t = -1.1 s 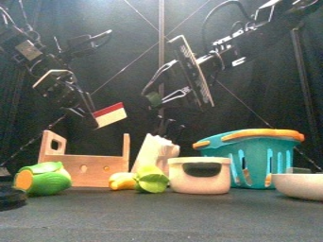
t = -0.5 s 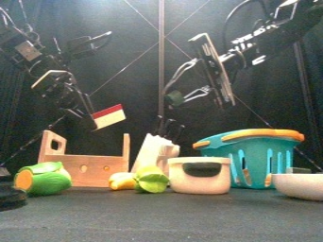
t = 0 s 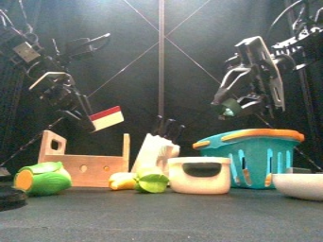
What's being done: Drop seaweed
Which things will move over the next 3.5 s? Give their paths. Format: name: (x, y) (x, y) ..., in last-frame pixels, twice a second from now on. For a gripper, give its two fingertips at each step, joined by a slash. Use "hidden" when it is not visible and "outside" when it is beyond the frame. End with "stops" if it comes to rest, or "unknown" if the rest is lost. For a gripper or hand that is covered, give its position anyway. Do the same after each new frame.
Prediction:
dark green seaweed roll: (231, 108) (245, 128) (240, 135) (229, 120) (223, 98) hidden hidden hidden
right gripper: (212, 104)/(222, 118) (227, 125)/(237, 136) (222, 132)/(233, 142) (213, 116)/(221, 127) (214, 102)/(220, 113) (227, 133)/(233, 142) (224, 139)/(232, 149) (219, 136)/(236, 152)

